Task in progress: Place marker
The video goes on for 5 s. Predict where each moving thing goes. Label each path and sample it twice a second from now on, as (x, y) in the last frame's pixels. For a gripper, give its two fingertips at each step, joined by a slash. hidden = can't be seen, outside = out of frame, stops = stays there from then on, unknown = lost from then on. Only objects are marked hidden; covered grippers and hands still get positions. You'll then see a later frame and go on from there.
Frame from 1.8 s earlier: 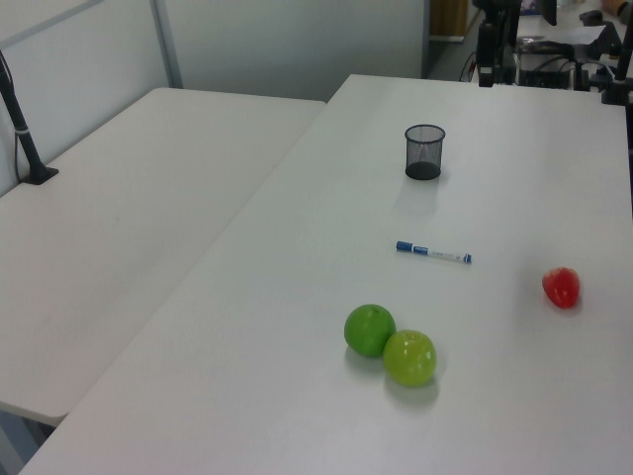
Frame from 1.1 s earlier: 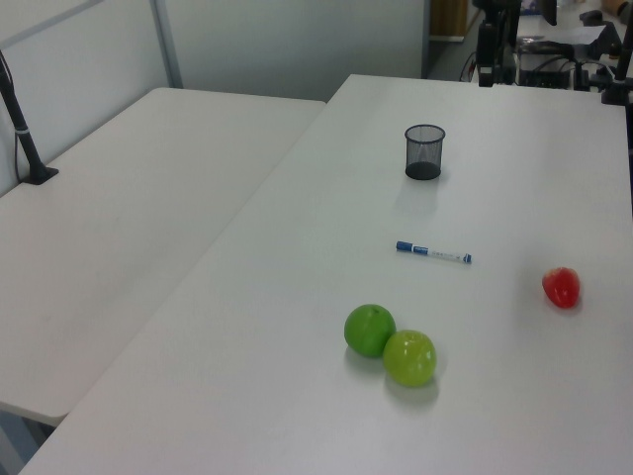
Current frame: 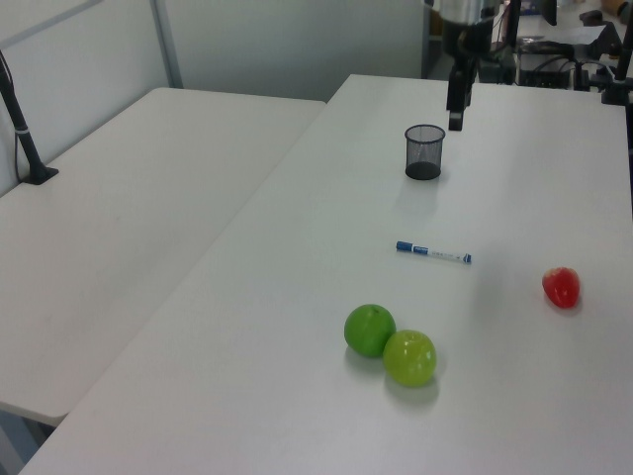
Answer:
blue and white marker: (433, 252) (433, 252) (433, 252) (433, 252) (433, 252) (433, 252) (433, 252) (434, 251) (433, 249) (434, 235) (445, 174)
gripper: (464, 104)/(456, 126) (445, 146)/(437, 170) (438, 188)/(428, 212) (431, 215)/(421, 239) (426, 228)/(416, 253) (424, 239)/(415, 260) (420, 246)/(416, 255) (418, 248)/(416, 253) (418, 248)/(416, 252) (418, 237)/(416, 242) (427, 174)/(425, 178)

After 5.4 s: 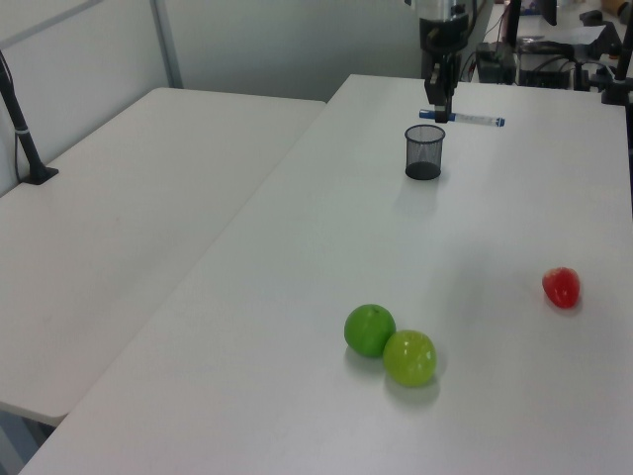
blue and white marker: (462, 118) (468, 103) (469, 86) (456, 73) (434, 73) (418, 83) (409, 101) (408, 117) (409, 123) (415, 136) (419, 146)
gripper: (443, 117)/(441, 121) (447, 108)/(444, 112) (458, 82)/(456, 86) (440, 69)/(437, 72) (421, 64)/(418, 68) (408, 73)/(405, 76) (397, 92)/(394, 96) (397, 109)/(394, 113) (400, 115)/(397, 119) (401, 114)/(396, 120) (408, 106)/(392, 123)

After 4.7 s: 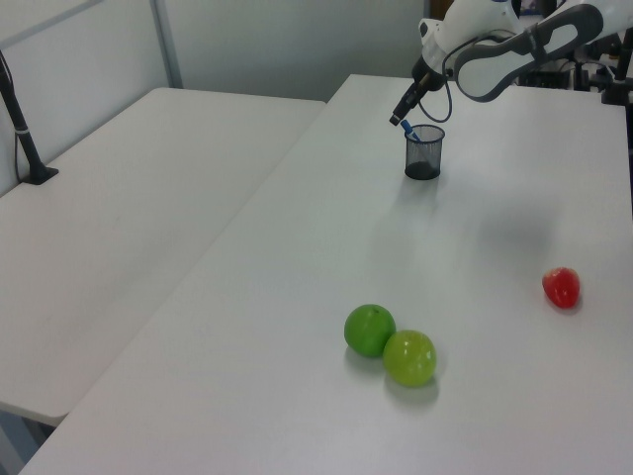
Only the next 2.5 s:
gripper: (404, 111)/(394, 122) (407, 104)/(390, 123) (402, 96)/(383, 114) (409, 86)/(392, 105) (451, 69)/(438, 90) (492, 53)/(482, 73)

